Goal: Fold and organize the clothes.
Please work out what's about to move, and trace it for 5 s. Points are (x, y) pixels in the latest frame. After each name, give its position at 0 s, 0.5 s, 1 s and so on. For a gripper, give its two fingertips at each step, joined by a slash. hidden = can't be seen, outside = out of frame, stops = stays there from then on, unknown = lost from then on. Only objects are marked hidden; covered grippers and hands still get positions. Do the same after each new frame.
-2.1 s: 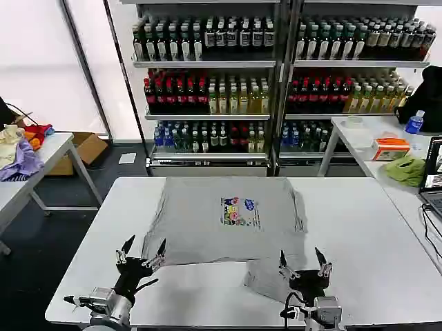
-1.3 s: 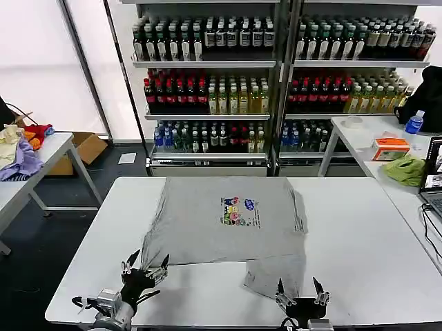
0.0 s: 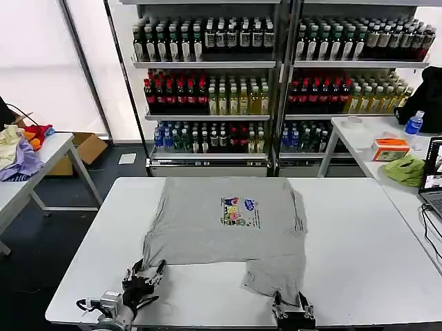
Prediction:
gray printed T-shirt: (231, 224) (231, 224) (230, 222) (230, 214) (230, 207) (229, 204) stops
robot's left gripper: (157, 263)/(157, 263) (159, 264)/(159, 264) (164, 249)/(164, 249) (162, 230)/(162, 230) (159, 209)/(159, 209) (156, 201)/(156, 201) (145, 202)/(166, 202) (141, 197)/(163, 197) (141, 205)/(163, 206) (143, 216)/(165, 217) (145, 219)/(166, 221)
robot's right gripper: (287, 293)/(287, 293) (286, 290)/(286, 290) (298, 255)/(298, 255) (303, 224)/(303, 224) (286, 205)/(286, 205) (273, 195)/(273, 195) (265, 192)/(271, 192) (262, 187)/(285, 188) (282, 202)/(305, 204) (290, 217)/(314, 219) (286, 223)/(309, 225)

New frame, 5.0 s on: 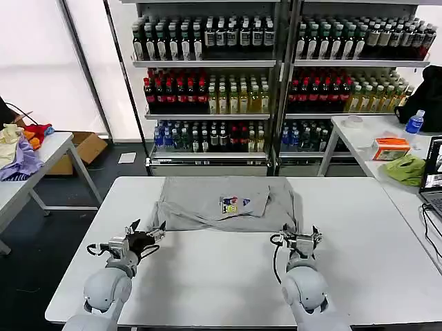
gray printed T-shirt: (229, 203) (230, 205) (230, 206) (232, 212) (234, 219) (242, 245) stops
robot's left gripper: (145, 219)/(166, 221) (158, 227)/(158, 227) (160, 226)/(160, 226) (156, 227)/(156, 227) (154, 244)/(154, 244) (143, 280)/(169, 288) (138, 283)/(167, 290) (133, 258)/(161, 262) (136, 246)/(162, 250) (148, 227)/(171, 232) (159, 214)/(180, 219)
robot's right gripper: (286, 223)/(309, 225) (295, 231)/(295, 231) (296, 237)/(296, 237) (298, 239)/(298, 239) (313, 249)/(313, 249) (311, 280)/(340, 282) (305, 276)/(334, 277) (289, 264)/(315, 263) (277, 240)/(300, 239) (274, 205)/(296, 205) (273, 184)/(294, 185)

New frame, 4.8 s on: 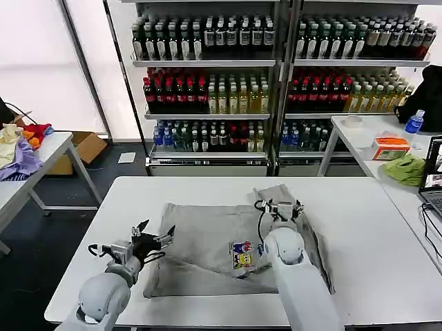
gray printed T-shirt: (242, 248) (242, 248) (241, 248) (241, 247) (237, 245) (233, 244) (231, 242) (229, 243) (229, 251) (230, 260) (231, 261)
robot's left gripper: (155, 219)/(177, 224) (164, 209)/(184, 214) (166, 200)/(185, 204) (172, 204)/(178, 205) (173, 210)/(173, 210) (173, 207)/(173, 207) (169, 198)/(169, 198) (163, 204)/(163, 204) (165, 223)/(165, 223) (166, 239)/(166, 239) (165, 245)/(169, 246)
robot's right gripper: (273, 191)/(294, 191) (277, 181)/(297, 182) (272, 184)/(292, 185) (274, 189)/(290, 190) (282, 196)/(282, 196) (282, 192)/(282, 192) (285, 179)/(285, 179) (290, 183)/(290, 183) (302, 206)/(302, 206) (307, 227)/(307, 227) (306, 239)/(306, 239)

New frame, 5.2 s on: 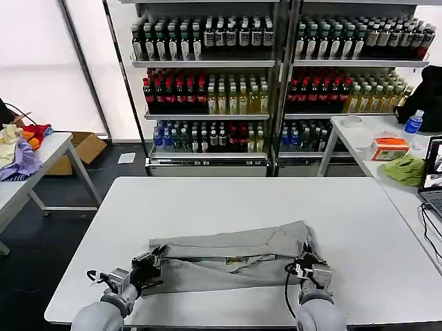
gray printed T-shirt: (231, 261) (231, 261) (231, 261) (231, 261) (228, 261) (194, 257) (121, 252) (135, 252) (149, 252) (160, 252) (162, 253)
robot's left gripper: (156, 243)/(178, 250) (151, 235)/(174, 242) (147, 243)/(170, 246) (161, 257)/(163, 257) (163, 261)/(163, 261) (123, 248)/(123, 248) (48, 225)/(48, 225) (106, 231)/(106, 231) (150, 234)/(150, 234) (171, 234)/(171, 234) (178, 237)/(178, 237)
robot's right gripper: (295, 241)/(314, 243) (304, 242)/(329, 245) (311, 232)/(338, 235) (311, 227)/(338, 230) (311, 225)/(339, 228) (307, 222)/(334, 225) (303, 219)/(330, 222) (311, 223)/(339, 228) (318, 233)/(346, 238) (321, 236)/(349, 242) (317, 239)/(346, 244)

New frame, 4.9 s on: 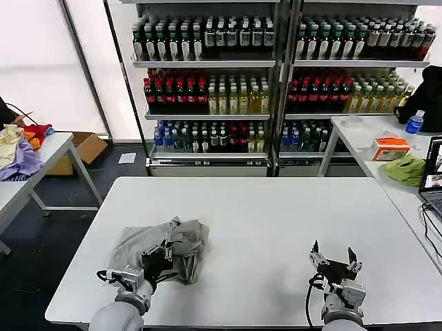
gray printed T-shirt: (162, 252) (162, 253) (163, 253) (163, 253) (163, 253) (163, 253) (164, 253) (164, 253) (148, 252) (86, 243) (62, 230)
robot's left gripper: (175, 237)/(175, 237) (177, 237)/(200, 242) (192, 238)/(214, 240) (139, 225)/(163, 225) (120, 240)/(145, 240) (120, 240)/(145, 240) (126, 247)/(149, 247) (139, 252)/(139, 252) (123, 251)/(123, 251) (53, 232)/(53, 232) (31, 208)/(31, 208)
robot's right gripper: (318, 238)/(346, 244) (317, 239)/(345, 244) (311, 238)/(338, 243) (298, 233)/(325, 235) (289, 232)/(315, 234) (288, 233)/(314, 235) (286, 234)/(312, 236) (286, 235)/(312, 236) (287, 233)/(313, 234) stops

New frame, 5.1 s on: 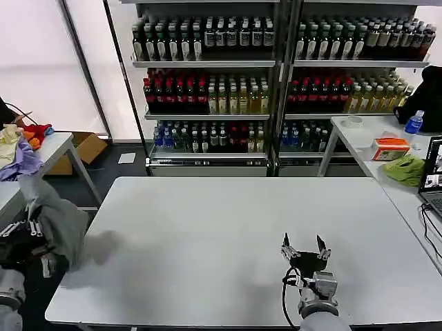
gray printed T-shirt: (57, 227) (114, 241) (171, 255) (199, 264) (208, 269) (209, 270) (213, 269) (234, 261) (241, 259) stops
robot's left gripper: (39, 205)/(39, 205) (120, 223)/(120, 223) (199, 249)/(209, 251) (223, 239)/(248, 246) (184, 226)/(208, 229) (150, 223)/(175, 223) (141, 223)/(166, 223) (139, 223)/(165, 224) (140, 226)/(165, 227) (140, 231)/(166, 231) (141, 234)/(166, 233)
robot's right gripper: (287, 231)/(314, 232) (296, 234)/(323, 237) (305, 239)/(333, 242) (294, 243)/(320, 245) (255, 245)/(279, 247) (248, 264)/(249, 264) (253, 264)/(253, 264) (272, 248)/(275, 248) (270, 235)/(294, 235) (250, 248)/(275, 243) (243, 253)/(268, 246)

